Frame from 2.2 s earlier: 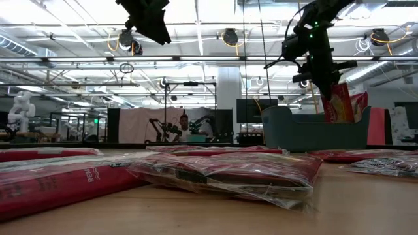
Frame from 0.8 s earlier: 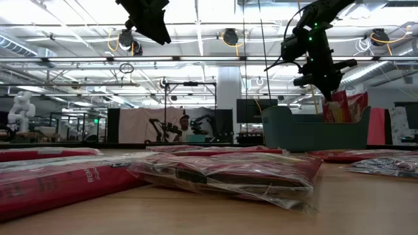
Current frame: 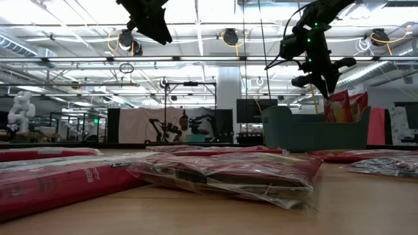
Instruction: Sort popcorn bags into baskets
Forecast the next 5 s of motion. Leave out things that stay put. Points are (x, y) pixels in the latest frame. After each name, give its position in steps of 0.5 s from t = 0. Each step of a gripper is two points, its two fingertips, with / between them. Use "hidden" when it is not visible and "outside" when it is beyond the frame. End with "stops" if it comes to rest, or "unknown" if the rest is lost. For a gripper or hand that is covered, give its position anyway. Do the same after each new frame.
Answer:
red popcorn bag: (352, 120) (352, 120) (352, 120) (352, 120) (350, 120) (341, 119) (329, 123) (333, 122) (338, 121) (343, 120) (347, 120)
robot's left gripper: (166, 44)/(171, 42) (164, 47)/(170, 45) (160, 51)/(166, 50) (157, 60)/(163, 58) (155, 69)/(163, 67) (157, 69)/(164, 67) (157, 69)/(164, 67) (157, 69)/(163, 67) (159, 68)/(165, 66) (162, 65)/(168, 63) (162, 65)/(168, 63)
robot's right gripper: (328, 97)/(332, 96) (310, 79)/(314, 78) (295, 95)/(299, 95) (288, 101)/(295, 102) (282, 126)/(295, 126) (277, 138)/(290, 138) (283, 133)/(296, 132) (302, 120)/(313, 116) (319, 103)/(329, 97) (336, 100)/(346, 92) (326, 103)/(337, 97)

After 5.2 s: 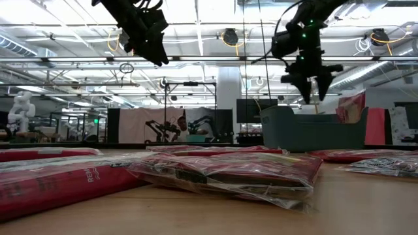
robot's right gripper: (307, 104)/(319, 101) (289, 127)/(303, 129) (296, 141)/(310, 142) (300, 144)/(313, 144) (306, 149)/(311, 149) (302, 139)/(302, 139) (300, 131)/(301, 131) (288, 137)/(302, 140) (288, 148)/(299, 148) (294, 148)/(295, 148) (289, 138)/(289, 138)

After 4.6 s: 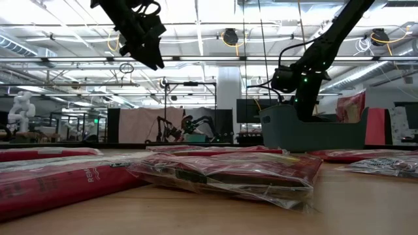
red popcorn bag: hidden hidden hidden hidden hidden (272, 116) (268, 113) (266, 111) (266, 108) (262, 91) (248, 54)
robot's left gripper: (157, 70)/(164, 68) (156, 70)/(163, 68) (157, 70)/(163, 68) (161, 66)/(168, 64) (172, 63)/(179, 61) (213, 75)/(220, 70) (242, 84)/(250, 71) (250, 88)/(265, 75) (253, 95)/(266, 85) (254, 69)/(255, 68) (243, 30)/(244, 29)
robot's right gripper: (293, 147)/(293, 147) (289, 138)/(289, 138) (286, 123)/(286, 123) (277, 116)/(277, 116) (266, 108)/(266, 108) (266, 108)/(266, 108) (262, 104)/(262, 104) (260, 102)/(260, 102) (259, 101)/(259, 101) (264, 77)/(265, 78) (269, 34)/(271, 45)

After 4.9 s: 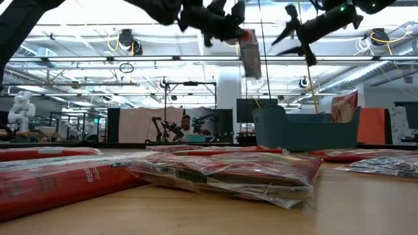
red popcorn bag: (250, 54) (240, 56) (235, 57) (235, 54) (238, 46) (249, 38) (280, 45) (304, 78) (323, 101) (330, 111) (329, 114)
robot's left gripper: (244, 32)/(245, 31) (241, 35)/(241, 35) (241, 37)/(241, 37) (243, 35)/(243, 35) (243, 30)/(247, 34) (202, 17)/(214, 11) (192, 25)/(199, 22) (195, 24)/(201, 20) stops
robot's right gripper: (271, 44)/(274, 54) (257, 19)/(259, 31) (248, 34)/(251, 45) (243, 41)/(244, 47) (246, 45)/(246, 45) (257, 27)/(257, 27) (286, 33)/(287, 34) (304, 69)/(305, 69) (331, 89)/(331, 90) (331, 96)/(331, 96) (329, 101)/(330, 101)

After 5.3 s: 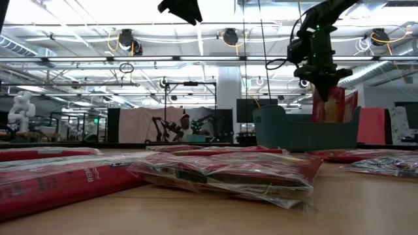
red popcorn bag: (328, 115) (329, 120) (332, 120) (334, 121) stops
robot's left gripper: (195, 24)/(201, 21) (195, 24)/(201, 21) (195, 24)/(201, 22) (195, 24)/(201, 22) (196, 24)/(201, 21) (186, 34)/(192, 31) (149, 86)/(161, 81) (122, 119)/(137, 110) (129, 120)/(156, 111) (143, 137)/(173, 129) (153, 151)/(177, 145)
robot's right gripper: (328, 101)/(330, 101) (330, 104)/(332, 104) (330, 104)/(333, 103) (325, 105)/(335, 101) (330, 98)/(336, 91) (312, 86)/(321, 83) (275, 38)/(284, 46) (257, 19)/(265, 30) (257, 13)/(262, 25) (259, 0)/(261, 15) outside/(263, 13)

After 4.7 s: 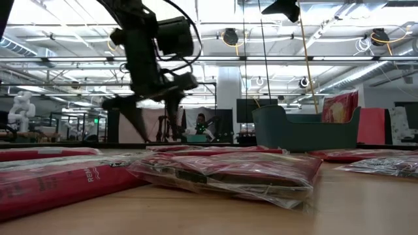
red popcorn bag: (180, 149) (174, 145) (159, 149) (159, 151) (163, 150) (175, 145) (181, 115) (187, 72) (198, 44) (202, 43) (202, 46)
robot's left gripper: (148, 142)/(175, 135) (157, 156)/(182, 149) (126, 151)/(134, 151) (124, 136)/(142, 136) (128, 157)/(146, 157) (132, 158)/(132, 158) (142, 111)/(142, 111) (156, 69)/(156, 69) (184, 36)/(184, 36) (186, 34)/(186, 34) (191, 28)/(191, 28)
robot's right gripper: outside/(262, 14) outside/(263, 13) outside/(262, 13) (262, 2)/(262, 15) (263, 4)/(264, 17) (263, 4)/(264, 17) (263, 8)/(265, 21) outside/(227, 12) (204, 6)/(209, 23) (203, 30)/(208, 39) (200, 42)/(200, 43)

